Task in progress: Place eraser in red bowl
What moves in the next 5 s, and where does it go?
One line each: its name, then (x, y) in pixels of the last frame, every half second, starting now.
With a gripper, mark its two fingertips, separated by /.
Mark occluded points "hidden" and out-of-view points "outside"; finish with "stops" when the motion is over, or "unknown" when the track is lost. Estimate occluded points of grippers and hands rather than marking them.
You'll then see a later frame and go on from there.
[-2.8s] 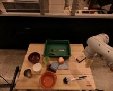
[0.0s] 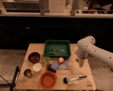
robot's right gripper: (81, 66)/(77, 55) (80, 66)/(75, 55) (78, 67)/(74, 56) (77, 68)/(72, 57) (76, 68)/(72, 56) (80, 64)/(75, 54) (82, 64)/(77, 54) (84, 63)/(78, 53) (84, 63)/(80, 53) (85, 64)/(81, 54) (84, 63)/(82, 56)

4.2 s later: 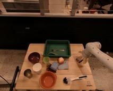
wooden block eraser: (81, 59) (81, 59) (81, 59) (80, 59) (79, 59) (78, 59) (77, 58) (74, 60) (72, 63) (70, 65) (68, 67)
robot's right gripper: (84, 63)/(80, 53) (85, 64)/(81, 54) (84, 61)/(82, 57) (85, 59)/(85, 59) (84, 59)/(84, 58) (81, 58)/(81, 57) (78, 58)/(78, 57) (76, 58)/(76, 58) (75, 60)/(74, 59) (73, 61)/(73, 60) (72, 62)/(71, 62)

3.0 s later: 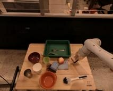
wooden block eraser: (77, 58) (74, 60) (72, 63) (70, 65) (68, 67) (66, 69) (63, 71) (61, 73) (59, 75) (57, 77) (54, 79)
robot's right gripper: (78, 58)/(78, 57) (76, 58)/(76, 58) (75, 60)/(74, 59) (73, 61)/(73, 60) (72, 62)/(71, 62) (68, 65)/(68, 64) (66, 67)/(65, 67) (63, 70)/(62, 70) (60, 73)/(59, 73) (57, 75)/(56, 74) (55, 76)/(55, 76)

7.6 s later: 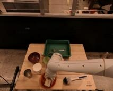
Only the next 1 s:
robot's right gripper: (52, 81)/(45, 77) (54, 81)/(43, 76) (55, 80)/(42, 75)

